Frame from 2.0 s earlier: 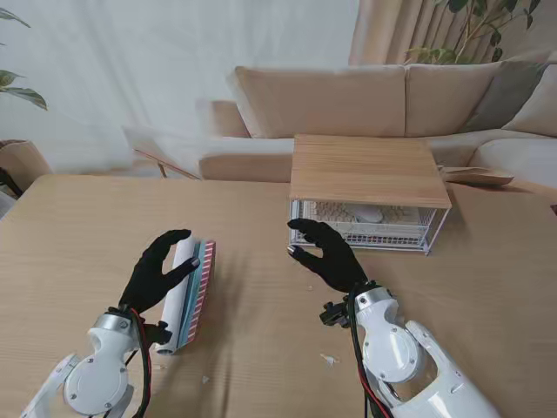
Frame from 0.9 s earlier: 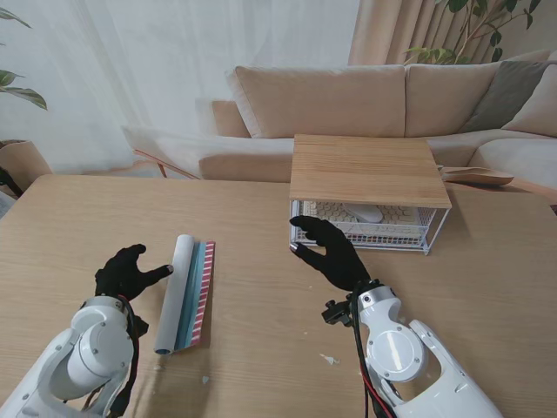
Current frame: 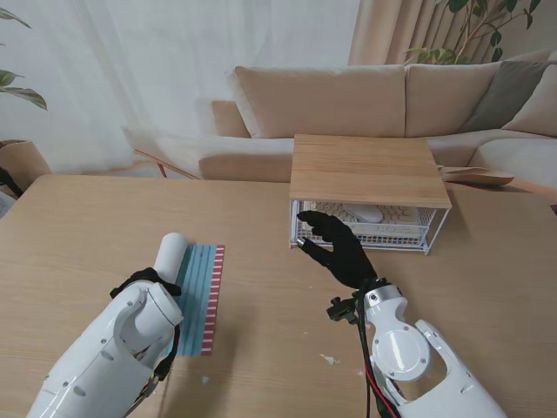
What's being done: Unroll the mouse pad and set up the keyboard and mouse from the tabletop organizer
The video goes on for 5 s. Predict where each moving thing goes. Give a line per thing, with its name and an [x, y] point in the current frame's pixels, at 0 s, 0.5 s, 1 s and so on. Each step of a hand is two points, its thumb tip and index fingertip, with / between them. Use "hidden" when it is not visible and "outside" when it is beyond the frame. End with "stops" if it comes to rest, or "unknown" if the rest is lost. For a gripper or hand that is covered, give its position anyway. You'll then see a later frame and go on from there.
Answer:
blue striped mouse pad: [183, 297] [184, 298] [184, 299] [183, 300] [182, 297] [181, 295] [185, 278] [193, 249] [205, 235] [219, 230] [219, 229]
left hand: [181, 292]/[155, 273] [178, 294]/[155, 274] [175, 293]/[155, 272] [172, 293]/[157, 271] [171, 289]/[158, 263] [169, 286]/[160, 256] [170, 272]/[161, 239] [172, 250]/[162, 214] [181, 241]/[168, 203] [196, 240]/[176, 202] [203, 239]/[179, 204]
right hand: [298, 241]/[298, 215] [298, 240]/[298, 215] [299, 240]/[298, 214] [298, 241]/[298, 216] [299, 241]/[299, 216] [300, 240]/[300, 215] [295, 250]/[297, 224] [285, 268]/[292, 239] [273, 265]/[282, 241] [261, 248]/[270, 234] [258, 241]/[266, 227]

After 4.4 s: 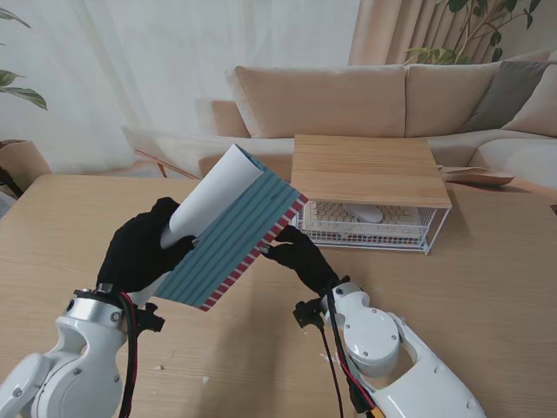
blue striped mouse pad: [218, 230] [219, 229] [220, 228] [221, 226] [222, 226] [238, 243] [267, 274] [285, 293] [286, 298] [286, 302] [283, 304]
left hand: [195, 240]/[175, 202] [202, 239]/[178, 204] [209, 237]/[182, 206] [216, 236]/[185, 207] [216, 235]/[185, 207] [226, 249]/[196, 225] [250, 278]/[221, 262] [263, 294]/[238, 280] [258, 299]/[234, 279] [255, 302]/[253, 274] [246, 302]/[262, 281]
right hand: [262, 249]/[271, 235] [259, 242]/[267, 228] [255, 234]/[262, 220] [252, 227]/[259, 213] [253, 220]/[260, 213] [263, 233]/[276, 221] [291, 258]/[302, 242] [310, 277]/[320, 259] [314, 281]/[323, 263] [317, 282]/[326, 265] [319, 283]/[327, 265]

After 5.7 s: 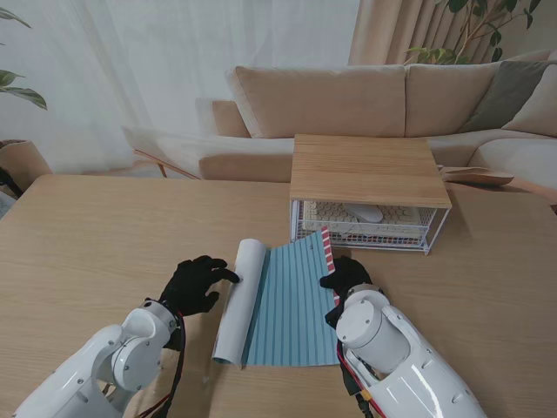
blue striped mouse pad: [278, 302] [280, 302] [279, 302] [273, 303] [267, 304] [265, 305] [288, 305] [335, 305] [367, 308] [391, 310] [410, 312]
left hand: [217, 295]/[238, 280] [243, 293]/[263, 278] [261, 311]/[276, 295] [239, 298]/[251, 278] [218, 286]/[226, 262] [206, 275]/[210, 247] [224, 270]/[222, 239] [212, 260]/[208, 232] [212, 259]/[207, 232] [214, 260]/[209, 234] [216, 261]/[211, 235]
right hand: [320, 281]/[329, 264] [321, 281]/[330, 264] [321, 281]/[329, 264] [322, 281]/[331, 264] [324, 281]/[333, 263] [328, 281]/[337, 263] [350, 283]/[359, 264] [397, 290]/[406, 268] [428, 300]/[437, 272] [450, 305]/[462, 274] [469, 311]/[482, 279]

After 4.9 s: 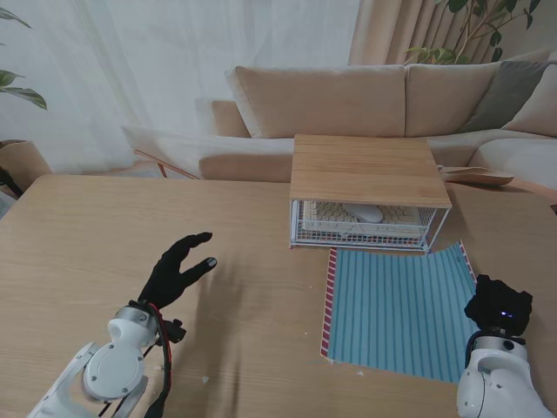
blue striped mouse pad: [407, 312] [419, 313] [423, 314] stops
white wire drawer: [361, 209] [361, 209] [361, 209] [361, 209] [361, 209] [361, 209] [361, 209] [361, 209] [361, 210] [363, 216] [364, 221]
cream keyboard: [361, 215] [361, 215] [361, 215] [361, 215] [361, 215] [361, 215] [361, 215] [361, 215] [361, 216] [362, 221] [363, 226]
white computer mouse: [363, 212] [363, 212] [363, 212] [363, 212] [363, 212] [363, 212] [363, 212] [363, 212] [363, 213] [364, 219] [364, 225]
left hand: [216, 261]/[211, 235] [216, 262]/[211, 236] [216, 262]/[211, 236] [216, 262]/[211, 236] [211, 259]/[207, 233] [208, 256]/[202, 230] [206, 255]/[201, 229] stops
right hand: [466, 311]/[480, 279] [478, 312]/[492, 279] [472, 307]/[489, 259] [442, 281]/[453, 243] [382, 276]/[384, 237] [344, 261]/[342, 226] [334, 245]/[332, 214] [334, 240]/[333, 213] [336, 241]/[336, 219] [339, 243]/[337, 225] [341, 248]/[337, 231]

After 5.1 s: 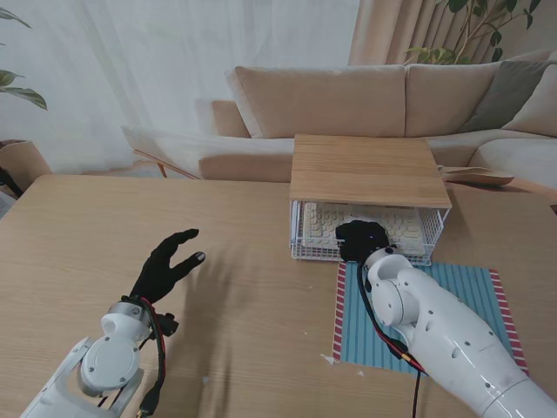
white wire drawer: [365, 222] [366, 227] [367, 232] [368, 236] [368, 240] [369, 245] stops
cream keyboard: [363, 227] [363, 232] [364, 238] [365, 242] [366, 246] [367, 251] stops
white computer mouse: [365, 226] [365, 230] [366, 235] [367, 239] [368, 242] [369, 246] [370, 249] stops
right hand: [341, 249]/[337, 233] [342, 255]/[338, 238] [342, 262]/[338, 245] [343, 267]/[339, 251] [344, 272]/[340, 255] [345, 277]/[341, 261] [348, 281]/[342, 265] [349, 283]/[342, 266] [350, 284]/[342, 266] stops

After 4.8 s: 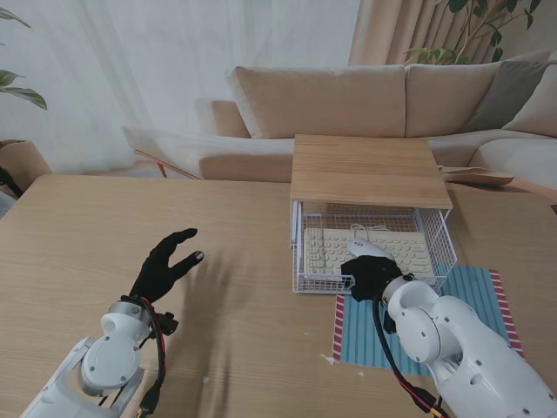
white wire drawer: [370, 248] [370, 248] [370, 249] [372, 264] [373, 269] stops
cream keyboard: [367, 254] [367, 254] [367, 255] [369, 270] [370, 275] stops
white computer mouse: [372, 251] [372, 251] [372, 252] [374, 267] [374, 272] [374, 272] [374, 272] [374, 272] [375, 271] [376, 269] [382, 264]
right hand: [352, 287]/[342, 268] [345, 291]/[335, 269] [346, 291]/[338, 270] [348, 305]/[339, 285] [343, 311]/[334, 292] [340, 300]/[330, 275] [351, 283]/[341, 250] [361, 281]/[350, 244] [363, 283]/[353, 246] [364, 282]/[354, 246] [368, 278]/[356, 244]

